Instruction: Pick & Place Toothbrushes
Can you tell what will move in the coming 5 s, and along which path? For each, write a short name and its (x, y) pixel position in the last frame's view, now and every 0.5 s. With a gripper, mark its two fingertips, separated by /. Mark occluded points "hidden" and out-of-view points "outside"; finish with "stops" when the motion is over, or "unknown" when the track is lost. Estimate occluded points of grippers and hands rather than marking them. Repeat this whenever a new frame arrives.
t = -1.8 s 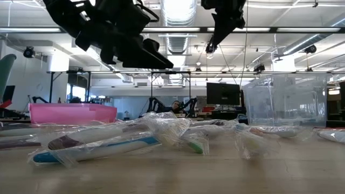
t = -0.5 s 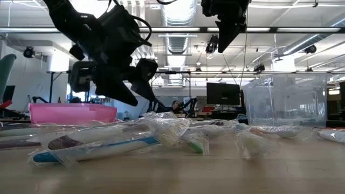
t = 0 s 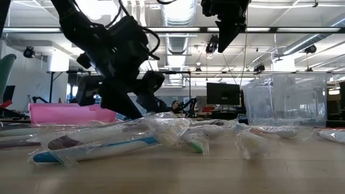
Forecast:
wrapped green toothbrush: (161, 127) (161, 127) (161, 127) (174, 124) (182, 93) (190, 61) (198, 30) (203, 36) (205, 32) stops
wrapped blue and white toothbrush: (105, 148) (101, 150) (101, 150) (129, 147) (144, 145) (158, 143) (172, 142) stops
wrapped purple and white toothbrush: (101, 134) (97, 136) (97, 136) (120, 135) (138, 138) (157, 141) (176, 144) stops
wrapped white toothbrush: (167, 130) (168, 131) (168, 131) (189, 129) (200, 129) (212, 128) (224, 127) stops
robot's left gripper: (158, 115)/(142, 120) (156, 121)/(140, 125) (154, 122)/(142, 124) (152, 121)/(145, 123) (143, 93)/(137, 94) (141, 52)/(137, 52) (161, 36)/(160, 34) (173, 39)/(173, 38) (175, 36)/(174, 35) stops
robot's right gripper: (221, 53)/(221, 53) (221, 53)/(221, 53) (221, 53)/(221, 53) (221, 53)/(221, 53) (221, 53)/(221, 53) (221, 53)/(221, 53) (217, 40)/(217, 40) (218, 26)/(218, 28) (217, 24)/(217, 33) (217, 32)/(216, 42) (216, 35)/(216, 38)

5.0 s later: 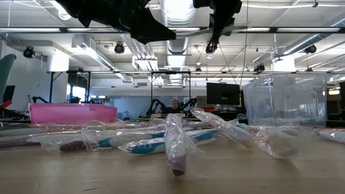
wrapped green toothbrush: (205, 31) (205, 31) (205, 31) (220, 32) (244, 24) (261, 8) (300, 2) (343, 2) hidden hidden hidden
robot's left gripper: (174, 37)/(174, 35) (174, 37)/(174, 35) (172, 42)/(171, 40) (164, 55)/(165, 56) (159, 62)/(160, 64) stops
robot's right gripper: (216, 35)/(216, 38) (216, 36)/(216, 37) (216, 36)/(216, 37) (232, 36)/(232, 37) (260, 27)/(260, 28) outside outside outside outside outside outside

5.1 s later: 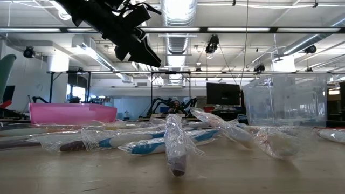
robot's left gripper: (159, 61)/(159, 64) (159, 61)/(159, 64) (159, 61)/(159, 64) (159, 61)/(159, 64) (157, 63)/(158, 65) (152, 70)/(154, 70) (138, 83)/(140, 84) (139, 83)/(138, 86) (141, 96)/(139, 98) (138, 116)/(133, 119) (138, 118)/(133, 121)
robot's right gripper: outside outside outside outside outside outside/(324, 1) (272, 8)/(274, 12) (254, 22)/(256, 25) (253, 24)/(256, 28) stops

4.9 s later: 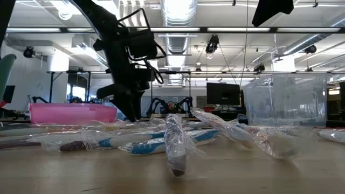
wrapped blue toothbrush: (148, 124) (148, 124) (148, 124) (146, 120) (148, 99) (157, 63) (166, 26) (170, 19) (173, 11) (177, 4) (193, 3)
robot's left gripper: (138, 117)/(133, 120) (136, 128)/(131, 131) (137, 127)/(135, 129) (129, 120)/(127, 121) (136, 96)/(135, 97) (160, 67)/(160, 68) (166, 26)/(167, 25) (149, 0)/outside outside outside outside
robot's right gripper: (254, 25)/(256, 27) (254, 25)/(256, 27) (254, 24)/(256, 27) (254, 24)/(256, 27) (255, 25)/(256, 27) (258, 26)/(259, 27) (259, 26)/(260, 28) (232, 21)/(232, 24) (210, 3)/(210, 5) outside outside

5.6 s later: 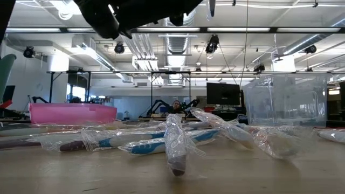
wrapped blue toothbrush: (212, 1) (213, 0) (213, 0) (213, 0) (213, 0) (214, 0) (215, 5) (218, 11) (234, 20) (249, 29) (259, 44)
robot's left gripper: outside outside outside outside outside (207, 5)/outside (155, 48)/(153, 43) (145, 61)/(143, 57) (146, 61)/(144, 57) stops
robot's right gripper: outside outside outside outside outside outside outside outside (233, 27)/(233, 27) (248, 33)/(249, 33) (259, 49)/(260, 49)

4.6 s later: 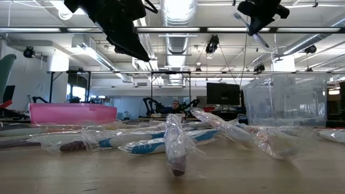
wrapped blue toothbrush: (252, 30) (260, 47) (266, 61) (271, 75) (276, 86) (279, 91) (280, 93) (280, 94) (283, 110) (286, 119) (286, 119)
robot's right gripper: (251, 37)/(252, 37) (260, 53)/(261, 53) (269, 71)/(270, 71) (276, 82)/(277, 82) (280, 90)/(281, 89) (284, 94)/(285, 94) (283, 95)/(285, 94) (282, 95)/(286, 94) (282, 95)/(287, 93) (280, 92)/(287, 90) (275, 81)/(282, 80)

